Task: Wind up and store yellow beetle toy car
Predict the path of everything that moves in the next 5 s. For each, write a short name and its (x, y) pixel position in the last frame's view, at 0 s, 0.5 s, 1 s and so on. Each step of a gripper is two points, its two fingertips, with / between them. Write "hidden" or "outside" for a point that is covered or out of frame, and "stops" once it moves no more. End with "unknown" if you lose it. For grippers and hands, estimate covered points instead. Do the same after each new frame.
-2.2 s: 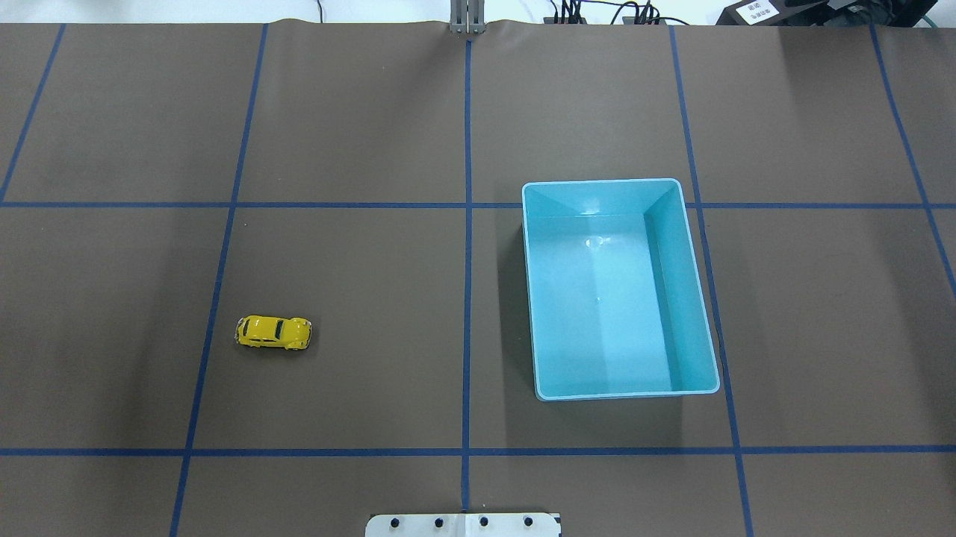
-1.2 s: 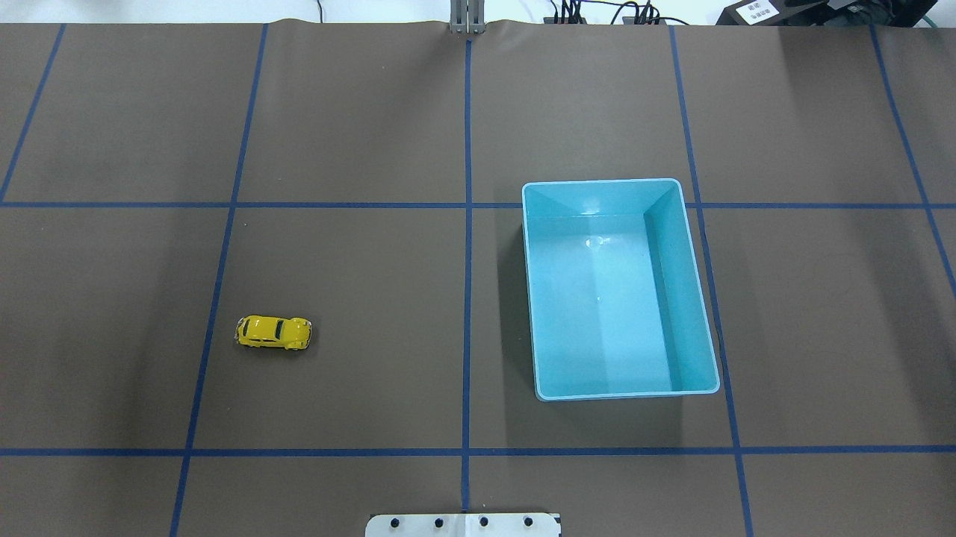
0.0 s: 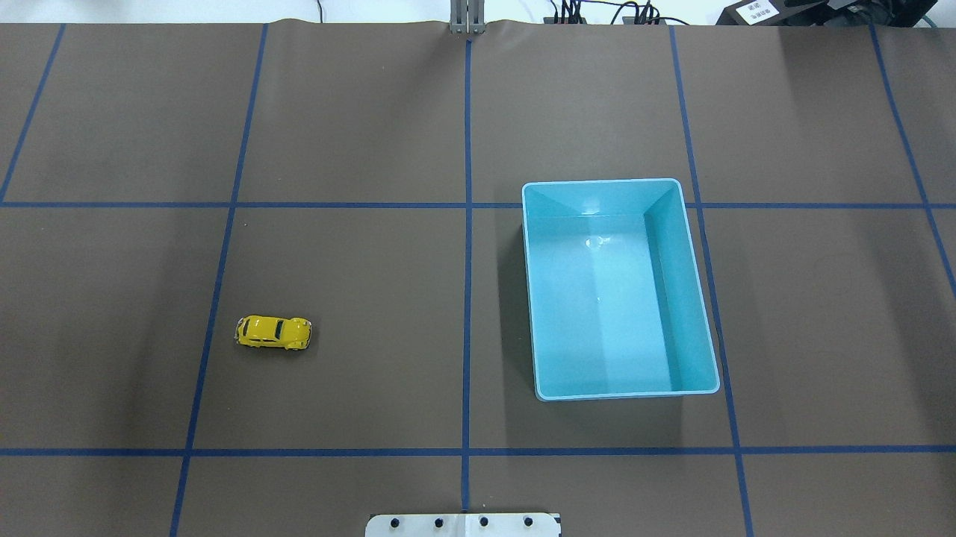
robot's left gripper: outside outside outside outside (17, 137)/(62, 166) (142, 188)/(161, 239) (209, 213)/(214, 271) (262, 248)/(261, 309) (286, 285)/(280, 346) (288, 299)/(282, 358) (293, 301)/(287, 357)

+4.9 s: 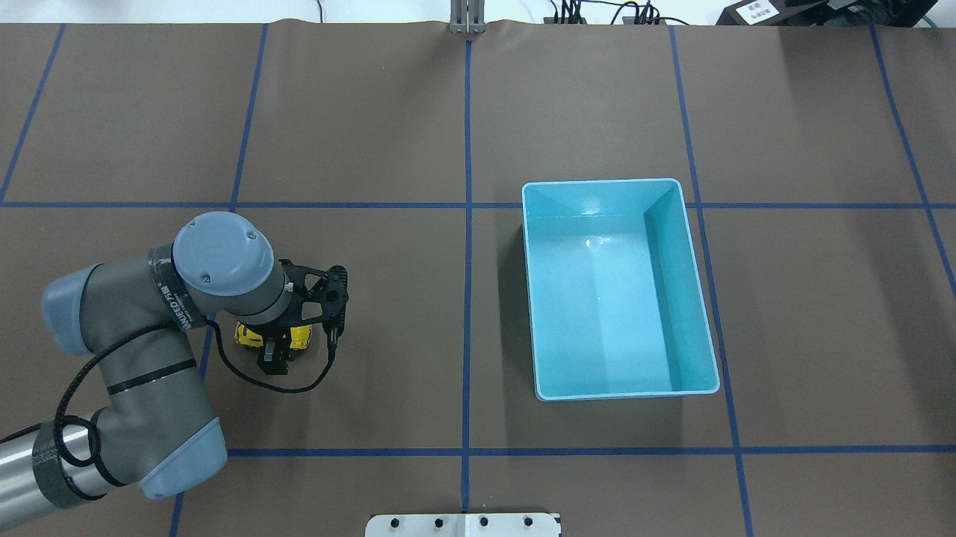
robot's left gripper: (293, 301)/(287, 357) (291, 303)/(285, 358) (294, 303)/(288, 357) (295, 306)/(290, 357) (294, 310)/(288, 359) (291, 319)/(287, 353) (290, 328)/(286, 358) (284, 327)/(280, 357) (293, 321)/(291, 351) stops

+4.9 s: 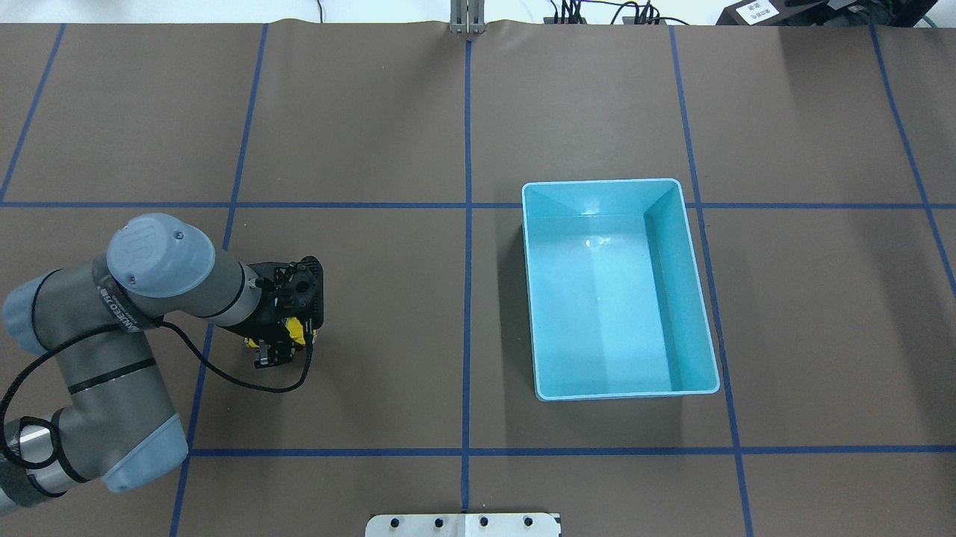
yellow beetle toy car: (278, 331) (281, 327) (278, 328) (264, 333) (243, 337) (223, 341) (202, 345) (181, 349) (167, 352) (203, 352) (366, 345)
robot's left gripper: (298, 317)/(297, 347) (296, 312)/(298, 341) (294, 313)/(295, 342) (282, 317)/(283, 347) (259, 321)/(259, 350) (240, 327)/(240, 356) (218, 333)/(218, 362) (199, 336)/(198, 365) (182, 340)/(181, 369) (168, 327)/(167, 371) (157, 315)/(156, 369)

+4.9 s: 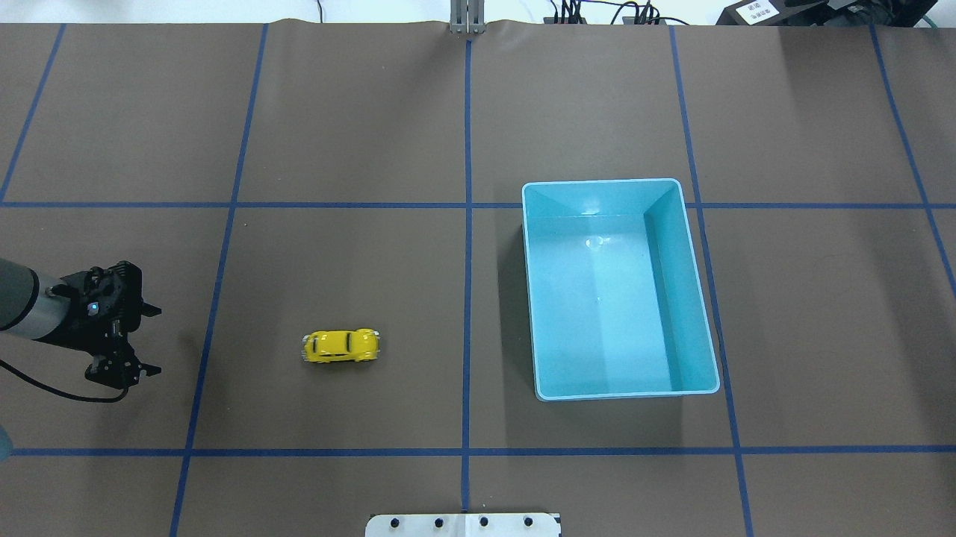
yellow beetle toy car: (341, 346) (470, 340) (490, 339) (490, 339) (490, 339) (490, 339) (490, 339) (490, 339) (490, 339) (490, 339) hidden
robot's left gripper: (158, 316)/(157, 370) (137, 293)/(140, 346) (67, 249)/(82, 298) outside outside outside outside outside outside outside outside
robot's right gripper: outside outside outside outside outside outside (890, 182)/(945, 140) (794, 185)/(842, 139) (697, 232)/(734, 178) (597, 282)/(624, 221) (506, 344)/(522, 280)

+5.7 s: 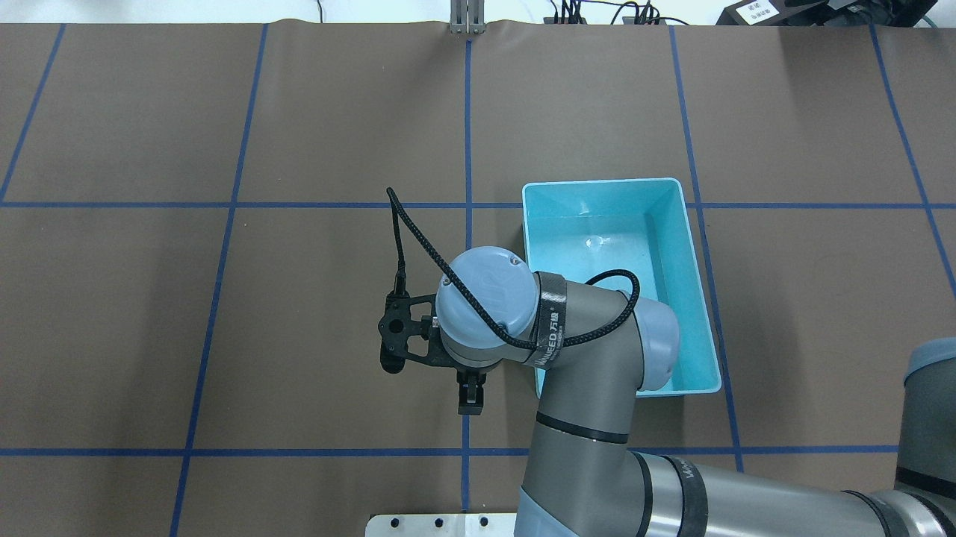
yellow beetle toy car: hidden hidden hidden hidden (490, 337) (489, 334) (486, 335) (504, 319) (543, 295) (567, 295) (591, 295)
robot's right gripper: (469, 391)/(471, 327) (470, 378)/(466, 317) (484, 358)/(477, 299) (488, 348)/(482, 291) (487, 350)/(482, 296) (487, 350)/(483, 306) (482, 348)/(480, 321) (486, 343)/(485, 311) (557, 303)/(555, 272) (610, 305)/(606, 276) (614, 309)/(609, 282)

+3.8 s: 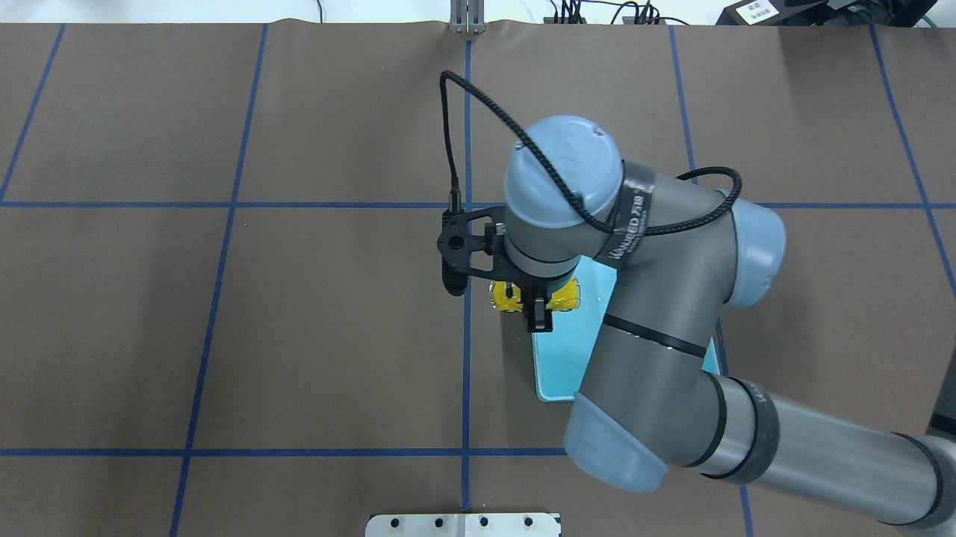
yellow beetle toy car: (535, 295) (559, 295) (583, 295) (606, 295) stops
robot's right gripper: (529, 313)/(527, 281) (597, 301)/(593, 271) (614, 307)/(610, 280) (613, 313)/(608, 282) (635, 301)/(628, 246) (761, 220)/(772, 165) outside outside outside outside outside

